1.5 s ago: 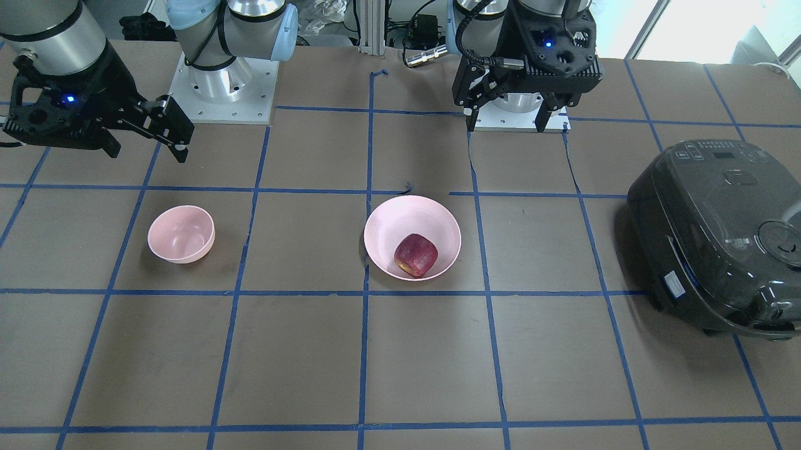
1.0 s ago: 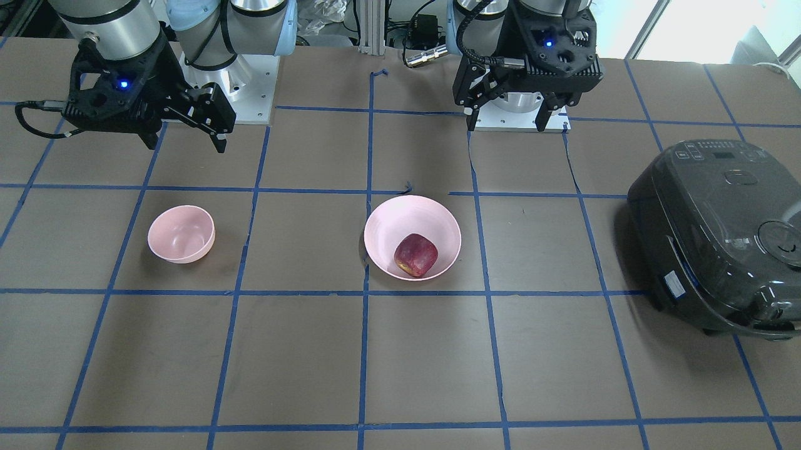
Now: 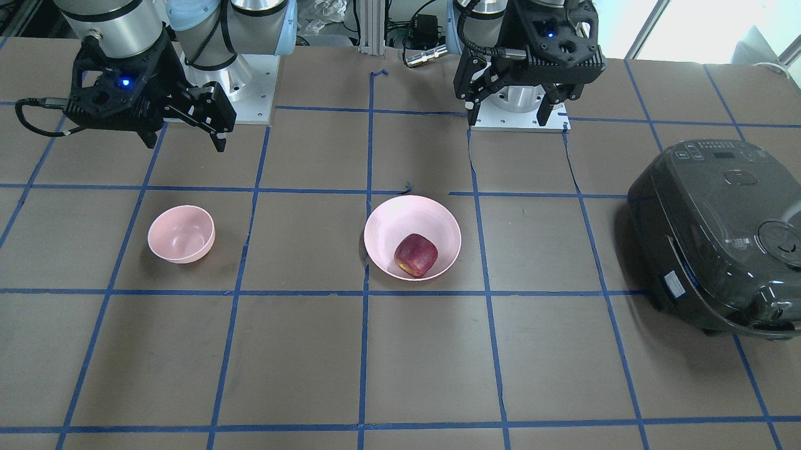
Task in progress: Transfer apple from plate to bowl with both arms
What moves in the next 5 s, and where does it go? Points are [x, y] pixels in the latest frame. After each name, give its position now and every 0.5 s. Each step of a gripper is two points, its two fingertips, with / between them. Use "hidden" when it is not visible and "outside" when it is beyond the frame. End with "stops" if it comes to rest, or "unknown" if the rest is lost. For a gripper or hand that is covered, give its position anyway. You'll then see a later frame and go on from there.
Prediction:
robot's left gripper: [537, 122]/[474, 122] [536, 121]/[473, 121] [536, 123]/[474, 124] [537, 122]/[474, 123] [537, 122]/[474, 123] [537, 122]/[474, 123] [537, 121]/[474, 122] [537, 121]/[474, 122] [537, 121]/[474, 122] [516, 169]/[458, 170] [464, 228]/[414, 225]
robot's right gripper: [220, 148]/[157, 144] [219, 148]/[156, 145] [219, 148]/[156, 145] [219, 148]/[156, 145] [219, 148]/[156, 145] [219, 149]/[156, 146] [219, 149]/[156, 146] [219, 149]/[156, 146] [197, 163]/[135, 162] [143, 203]/[89, 202] [157, 239]/[112, 238]

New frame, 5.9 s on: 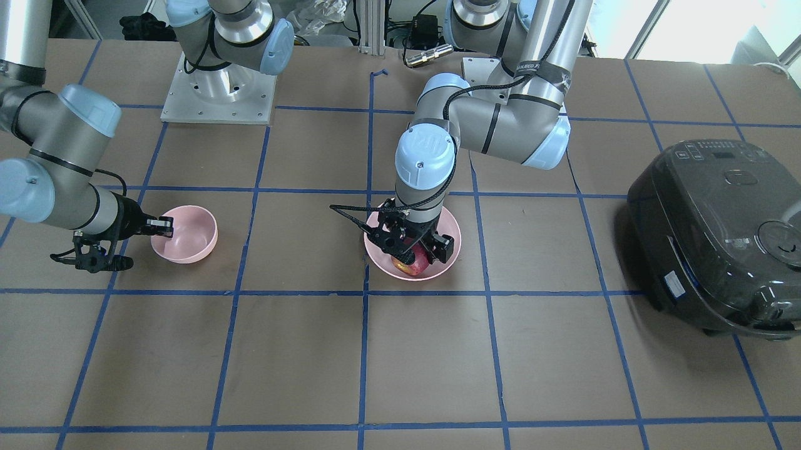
red apple: [413, 255] [413, 256] [416, 255] [419, 252] [411, 245] [374, 240] [324, 234] [306, 236] [305, 241] stops
small pink bowl: [184, 234] [186, 231] [247, 233] [292, 236] [306, 241] stops
robot's left gripper: [432, 260]/[395, 238] [429, 266]/[396, 245] [432, 265]/[398, 247] [441, 252]/[400, 247] [436, 243]/[395, 242] [386, 228]/[345, 232] [330, 219]/[291, 226] [320, 233]/[282, 239] [322, 235]/[284, 241] [326, 231]/[281, 238] [339, 204]/[288, 206]
robot's right gripper: [174, 233]/[163, 232] [167, 229]/[165, 229] [225, 232]/[223, 232] [277, 238]/[275, 238] [289, 240]/[278, 239] [255, 248]/[212, 246] [192, 226]/[143, 222] [187, 217]/[138, 213] [175, 217]/[124, 213] [159, 214]/[104, 208] [138, 203]/[80, 192]

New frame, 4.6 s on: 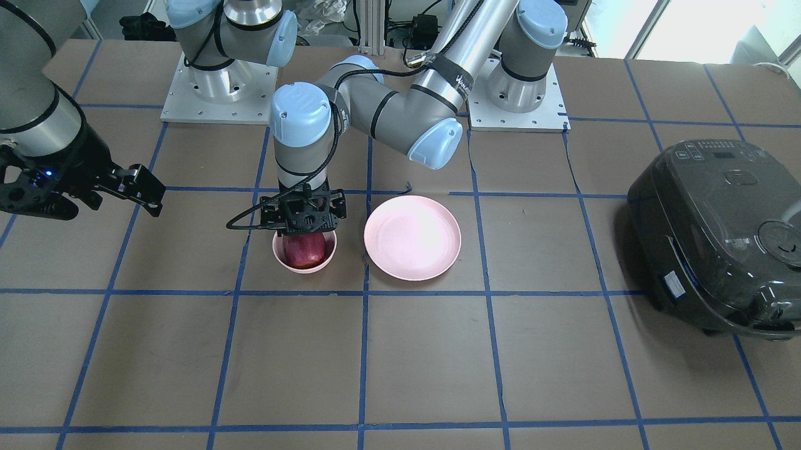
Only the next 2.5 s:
robot's left gripper: [327, 230]/[282, 236] [341, 197]/[289, 198] [372, 120]/[314, 115] [465, 124]/[402, 117] [553, 129]/[488, 127] [557, 126]/[493, 123]
robot's right gripper: [157, 212]/[102, 206] [137, 202]/[78, 190] [178, 178]/[115, 169] [201, 167]/[138, 161] [228, 161]/[166, 158] [225, 159]/[165, 152]

